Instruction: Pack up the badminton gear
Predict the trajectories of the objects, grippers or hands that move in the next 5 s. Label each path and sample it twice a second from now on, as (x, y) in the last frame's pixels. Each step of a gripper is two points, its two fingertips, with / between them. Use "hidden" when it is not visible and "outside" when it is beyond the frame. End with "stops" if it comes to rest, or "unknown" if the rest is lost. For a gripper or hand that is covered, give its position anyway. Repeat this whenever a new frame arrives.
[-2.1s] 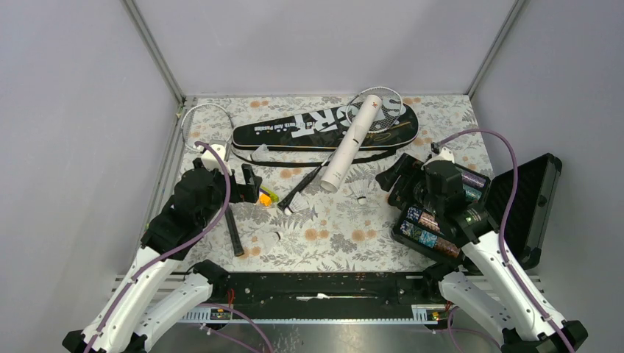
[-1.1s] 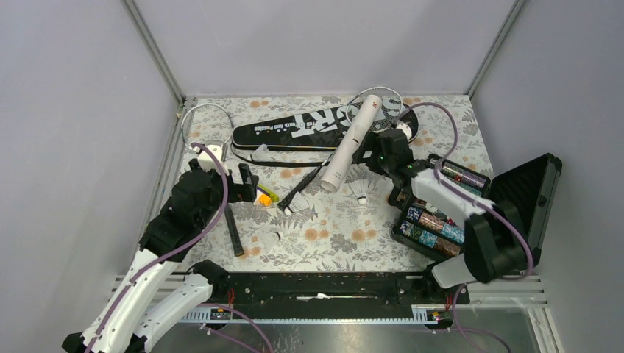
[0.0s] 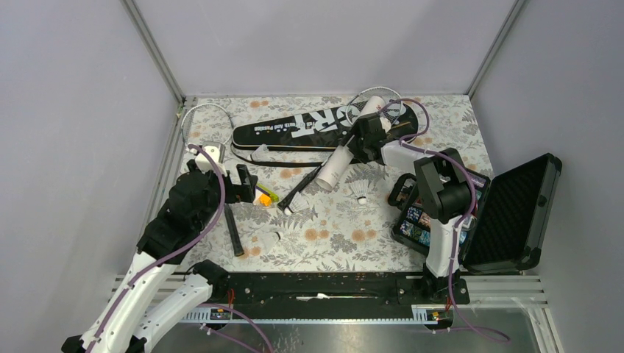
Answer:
white shuttlecock tube: (350, 142) (352, 141) (349, 148) (337, 177) (329, 183) (324, 183) (320, 187) (306, 199) (285, 212) (276, 223) (274, 226)
clear plastic tube lid: (376, 99) (375, 91) (362, 83) (339, 98) (330, 102) (328, 102) (331, 108) (328, 125) (324, 155) (328, 188) (327, 193)
robot's left gripper: (225, 173)/(256, 176) (228, 174)/(258, 177) (243, 164)/(270, 166) (287, 155)/(305, 156) (314, 158)/(327, 159) (326, 159)/(336, 158) (328, 160)/(335, 160) (314, 175)/(324, 179) (290, 194)/(300, 210) (290, 209)/(295, 230) (288, 210)/(293, 231)
robot's right gripper: (341, 143)/(354, 154) (342, 144)/(354, 153) (343, 154)/(355, 158) (328, 193)/(337, 191) (320, 199)/(330, 198) (316, 197)/(326, 196) (312, 197)/(324, 196) (329, 201)/(346, 195) (353, 192)/(366, 182) (329, 196)/(338, 188) (321, 200)/(327, 194)

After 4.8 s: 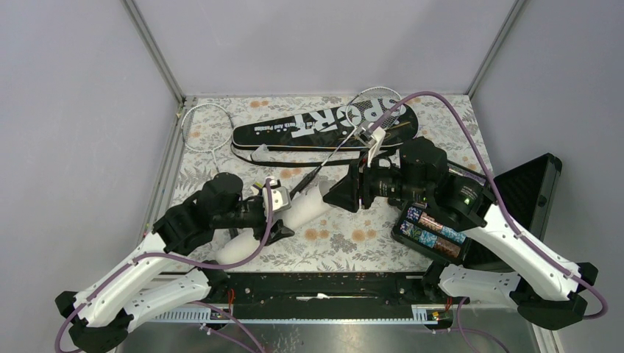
white shuttlecock tube: (274, 226) (273, 225) (267, 222) (251, 201) (238, 192) (231, 190) (231, 189) (233, 190) (235, 191) (244, 194) (254, 197)
clear plastic tube lid: (327, 192) (327, 193) (337, 195) (344, 213) (342, 221) stops
white shuttlecock: hidden hidden hidden hidden hidden hidden hidden hidden (360, 190) (365, 184) (370, 177)
robot's left gripper: (289, 210)/(294, 232) (287, 210)/(292, 231) (279, 207)/(286, 228) (255, 185)/(270, 202) (234, 177)/(253, 189) (225, 176)/(246, 187) (224, 176)/(245, 187) (226, 176)/(246, 188) (230, 177)/(250, 189) (234, 178)/(253, 190) (245, 180)/(263, 194)
robot's right gripper: (323, 198)/(329, 190) (321, 198)/(322, 197) (334, 195)/(334, 195) (342, 207)/(342, 207) (340, 223)/(340, 223) (332, 217)/(339, 216) (340, 181)/(351, 177) (347, 180)/(362, 172) (348, 188)/(361, 180) (361, 193)/(362, 192) (362, 180)/(362, 180)

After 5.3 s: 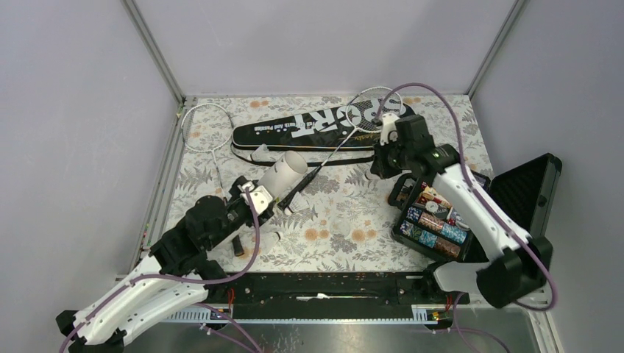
white shuttlecock tube: (259, 199) (265, 205) (267, 212) (267, 213) (264, 216) (261, 216) (261, 216) (257, 207) (240, 198) stops
white shuttlecock: (373, 174) (357, 165) (337, 170) (326, 178) (314, 190) (309, 194) hidden hidden hidden hidden hidden
robot's left gripper: (261, 183)/(275, 200) (272, 191)/(283, 210) (276, 193)/(286, 213) (278, 196)/(286, 216) (280, 199)/(287, 220) (279, 199)/(286, 220) (277, 199)/(284, 221) (261, 192)/(272, 212) (235, 186)/(252, 201) stops
robot's right gripper: (372, 171)/(372, 171) (371, 156)/(371, 156) (343, 174)/(343, 174) (333, 177)/(333, 177) (315, 192)/(315, 192) (309, 193)/(309, 193) (306, 198)/(308, 193) (319, 188)/(329, 176) (307, 191)/(319, 186) (300, 197)/(309, 195) (299, 197)/(303, 196)

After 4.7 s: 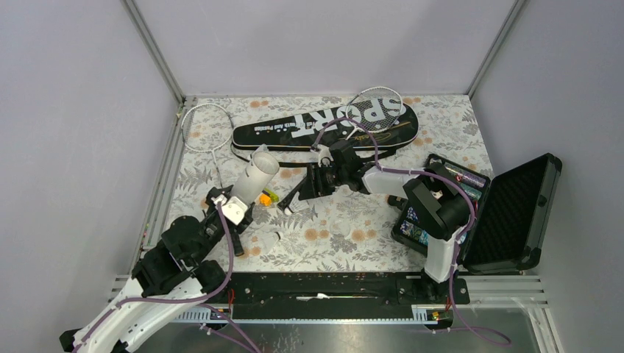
white shuttlecock tube: (240, 197) (240, 198) (242, 199) (245, 201) (253, 207) (257, 212) (258, 214) (258, 215) (258, 214) (255, 211) (239, 200)
white shuttlecock: (296, 205) (296, 205) (296, 204) (299, 197) (318, 181) (326, 173) (314, 178) (303, 186) (299, 189) hidden hidden
robot's left gripper: (236, 187)/(254, 201) (237, 187)/(254, 201) (238, 187)/(256, 202) (243, 188)/(259, 203) (256, 194)/(269, 211) (261, 197)/(273, 215) (264, 200)/(275, 218) (265, 200)/(276, 219) (266, 201)/(277, 219) (265, 199)/(276, 218) (241, 186)/(258, 201)
robot's right gripper: (299, 198)/(306, 197) (298, 197)/(303, 196) (299, 200)/(302, 199) (302, 197)/(302, 197) (325, 172)/(325, 172) (338, 173)/(338, 173) (320, 179)/(320, 179) (305, 190)/(305, 190) (299, 191)/(299, 191) (298, 189)/(302, 186) (304, 182)/(317, 175)

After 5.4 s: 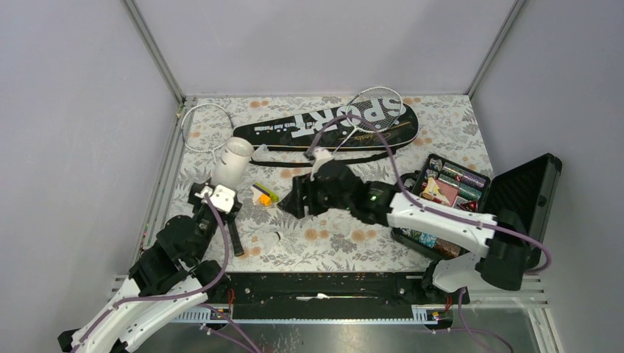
white shuttlecock tube: (219, 188) (203, 187) (193, 192) (189, 195) (209, 194) (229, 192) (251, 204) (262, 214) stops
white shuttlecock: (270, 238) (270, 238) hidden hidden hidden (320, 186) (331, 183) (325, 189) (311, 199) (305, 201) hidden
robot's left gripper: (214, 180)/(235, 189) (194, 178)/(218, 184) (184, 181)/(209, 186) (181, 182)/(206, 187) (197, 181)/(221, 188) (225, 182)/(245, 195) (257, 188)/(270, 206) (270, 198)/(278, 219) (275, 201)/(282, 222) stops
robot's right gripper: (286, 209)/(303, 203) (258, 238)/(276, 227) (263, 242)/(279, 230) (271, 235)/(281, 227) (293, 222)/(293, 222) (315, 193)/(315, 193) (352, 170)/(352, 170) (334, 189)/(334, 189) (313, 198)/(313, 198) (307, 197)/(307, 197) (306, 196)/(307, 196)

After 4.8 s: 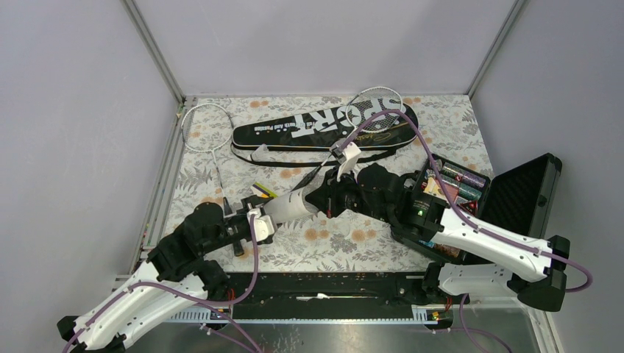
white shuttlecock tube: (265, 216) (266, 216) (269, 211) (282, 190) (300, 181) (325, 173) (350, 167) (378, 166) (384, 166) (374, 166) (368, 167)
robot's left gripper: (275, 200)/(282, 222) (275, 200)/(282, 221) (275, 197)/(284, 218) (283, 172)/(295, 192) (296, 170)/(305, 188) (290, 166)/(305, 190) (250, 146)/(282, 150) (239, 148)/(261, 147) (256, 149)/(269, 149) (260, 154)/(260, 154) (254, 130)/(254, 130)
robot's right gripper: (306, 196)/(306, 196) (307, 197)/(316, 192) (329, 199)/(350, 183) (320, 215)/(336, 191) (292, 231)/(303, 208) (297, 223)/(305, 209) (338, 194)/(353, 185) (358, 195)/(374, 187) (358, 197)/(374, 188) (355, 198)/(372, 189) (348, 203)/(364, 191)

